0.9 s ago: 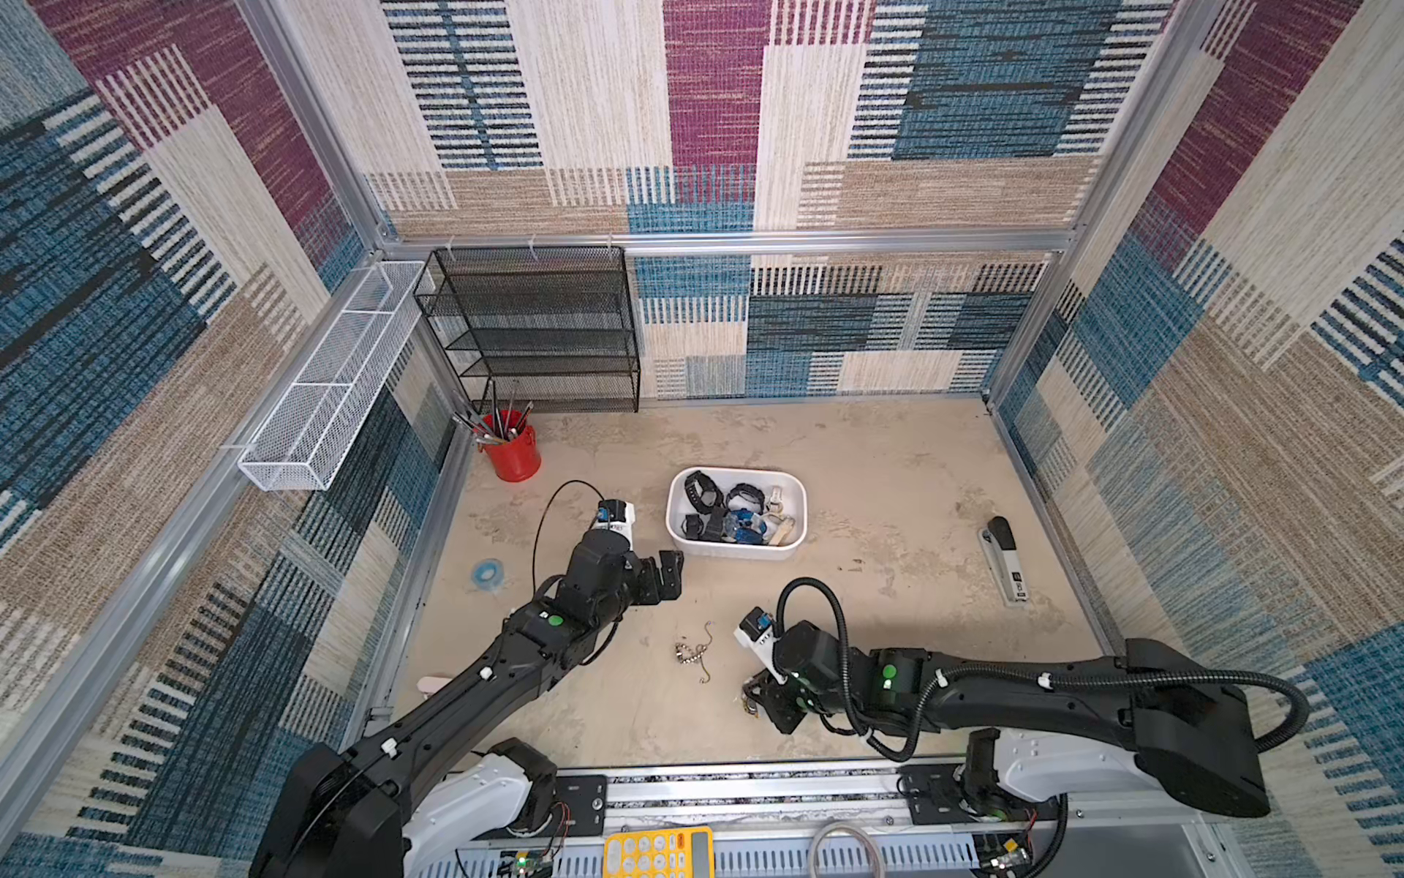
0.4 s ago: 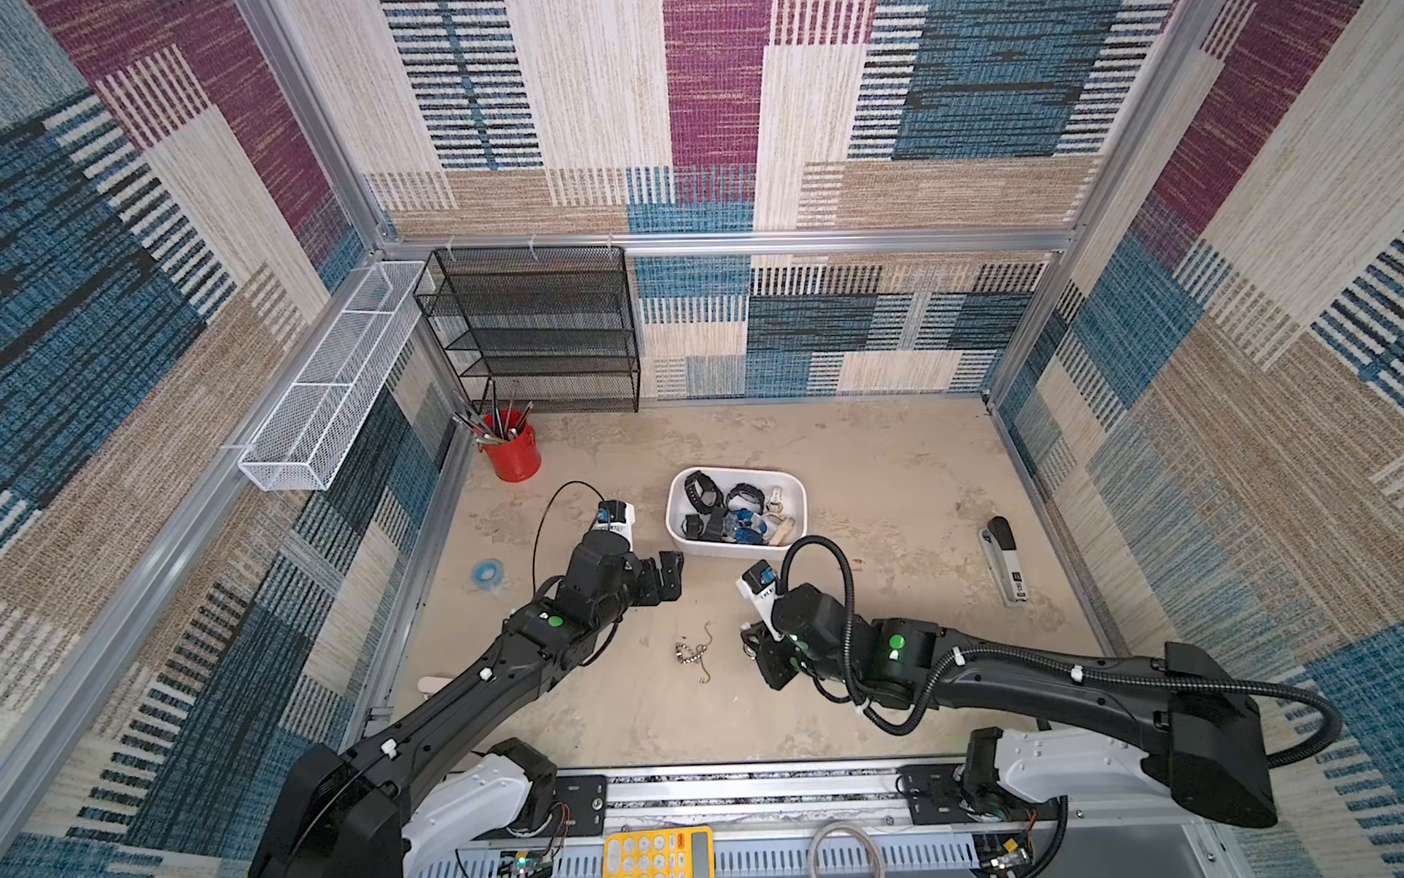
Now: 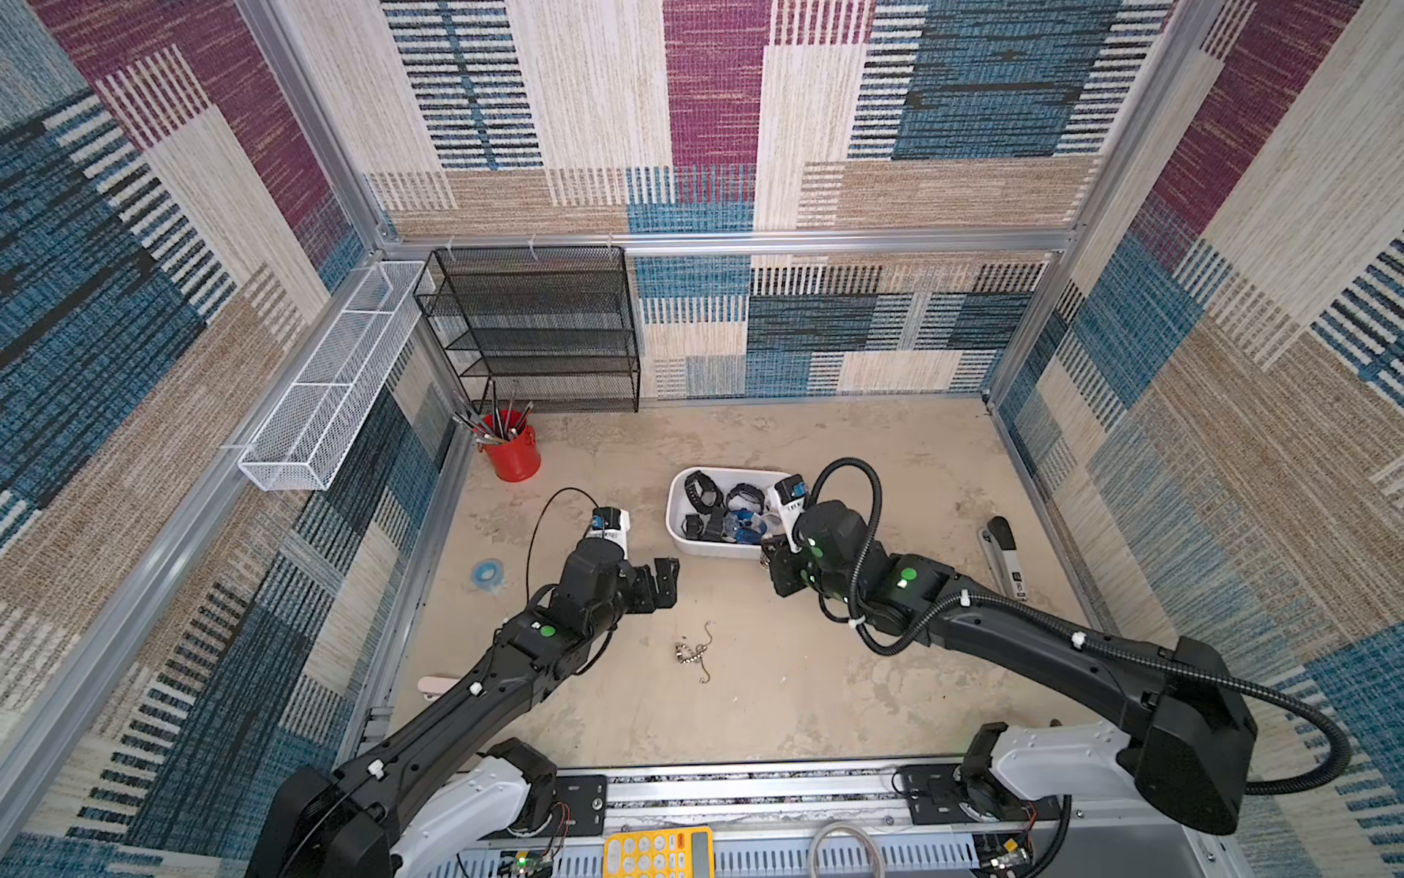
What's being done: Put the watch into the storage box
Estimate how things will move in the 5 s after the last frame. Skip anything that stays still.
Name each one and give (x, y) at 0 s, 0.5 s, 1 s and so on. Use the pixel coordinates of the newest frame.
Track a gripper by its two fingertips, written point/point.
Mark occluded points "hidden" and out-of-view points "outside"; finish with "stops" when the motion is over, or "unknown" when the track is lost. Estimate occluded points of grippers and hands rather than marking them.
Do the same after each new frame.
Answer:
small metallic watch: (766, 558) (774, 536) (779, 525) stops
robot's left gripper: (623, 566)/(676, 563) (615, 584)/(669, 580) (614, 590)/(668, 587) (618, 602)/(670, 600) (636, 611)/(679, 614) (665, 631)/(704, 645) (683, 646)/(716, 662) (689, 657)/(713, 669) (693, 668)/(700, 671) (697, 647)/(700, 648) (692, 575)/(695, 575)
robot's right gripper: (762, 545)/(769, 543) (775, 496)/(782, 494) (782, 490)/(789, 488) (767, 476)/(807, 470) (781, 502)/(831, 494) (787, 519)/(836, 511) (791, 556)/(834, 542) (791, 583)/(831, 565) (789, 581)/(829, 563) (785, 580)/(824, 562) (764, 596)/(801, 571)

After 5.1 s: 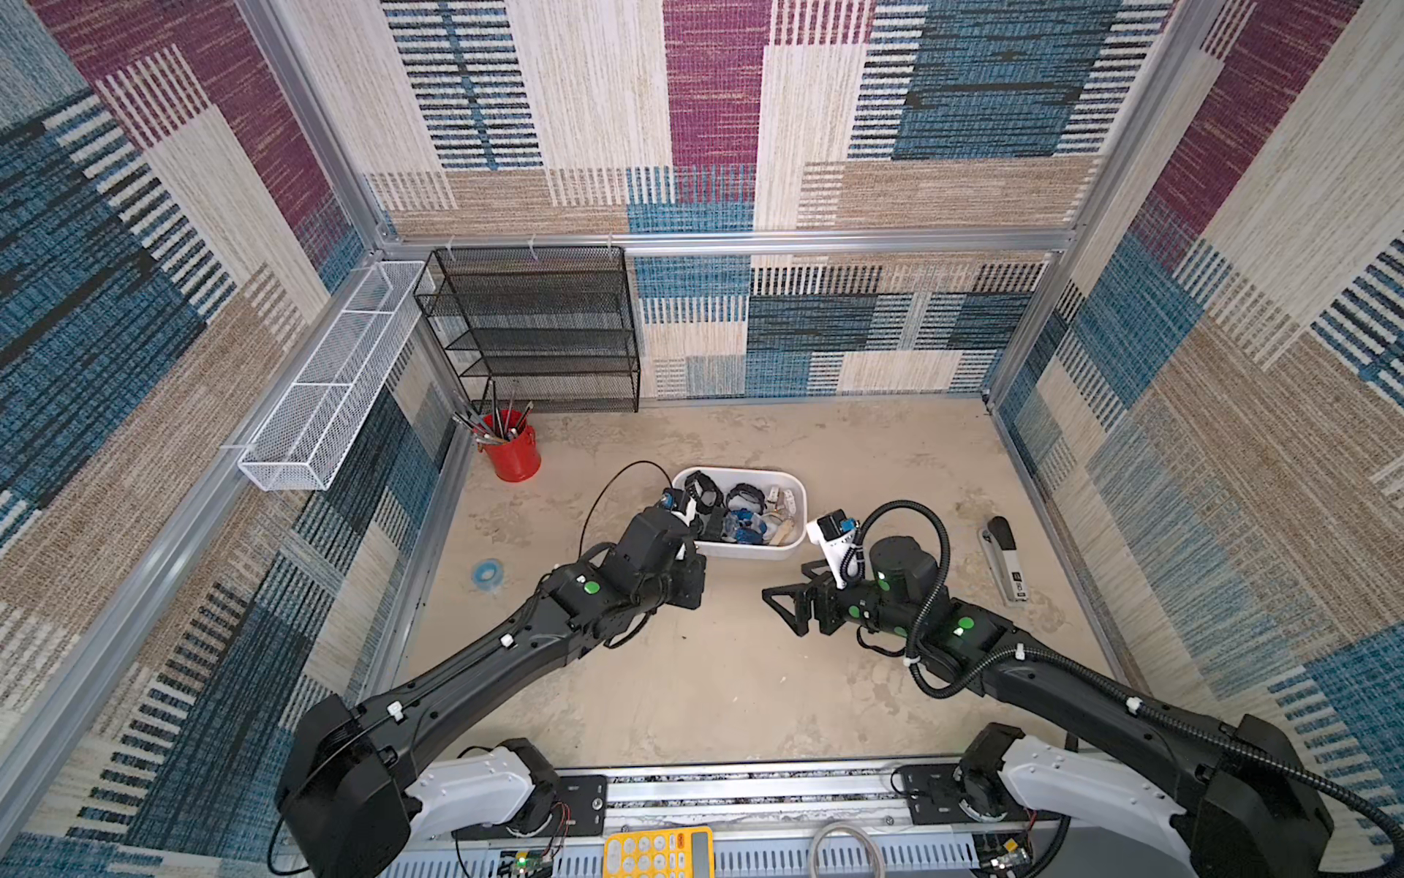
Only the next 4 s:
robot's left gripper: (695, 565)/(698, 566) (710, 523)/(713, 524) (711, 506)/(714, 507) (698, 503)/(701, 503) (677, 503)/(727, 508) (645, 500)/(699, 506) (526, 558)/(592, 550) (511, 552)/(570, 543) (512, 534)/(567, 525)
robot's right gripper: (764, 595)/(800, 570) (763, 585)/(801, 564) (760, 583)/(800, 563) (755, 575)/(795, 556) (752, 565)/(794, 548) (766, 550)/(812, 533) (863, 523)/(926, 526) (915, 524)/(978, 535) (916, 509)/(976, 516)

